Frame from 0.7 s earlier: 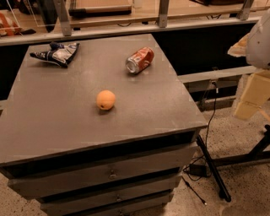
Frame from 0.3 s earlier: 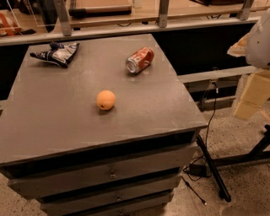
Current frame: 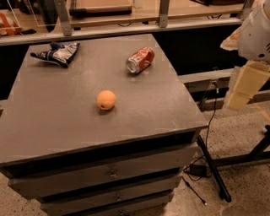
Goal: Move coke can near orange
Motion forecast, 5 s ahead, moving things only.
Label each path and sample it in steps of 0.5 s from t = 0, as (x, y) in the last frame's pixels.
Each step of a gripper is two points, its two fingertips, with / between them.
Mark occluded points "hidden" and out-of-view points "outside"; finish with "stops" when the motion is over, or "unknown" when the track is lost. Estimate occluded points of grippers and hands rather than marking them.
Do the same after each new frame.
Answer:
red coke can: (140, 60) (140, 60) (140, 60) (140, 60) (140, 60) (140, 60) (140, 60) (142, 59) (148, 54) (156, 50) (158, 47)
robot gripper with yellow fingers: (228, 113)/(222, 46) (204, 85)/(192, 34) (182, 67)/(169, 23) (165, 58)/(152, 17) (158, 58)/(140, 20) (157, 64)/(137, 30) (152, 69)/(134, 42) (149, 71)/(135, 49) (154, 64)/(143, 46) (160, 58)/(153, 43) (160, 57)/(156, 41)

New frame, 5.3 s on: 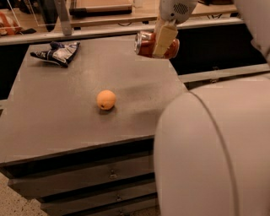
red coke can: (157, 45) (155, 49) (157, 68) (155, 85) (151, 89) (146, 91) (140, 93) (136, 93) stops
robot gripper with yellow fingers: (157, 57)/(155, 39) (152, 62)/(154, 42) (153, 80)/(155, 61) (151, 97)/(154, 77) (148, 101)/(150, 81) (143, 102)/(145, 83) (138, 104)/(140, 85) (134, 104)/(136, 85) (133, 100)/(136, 82) (134, 100)/(137, 80) (131, 104)/(137, 76)

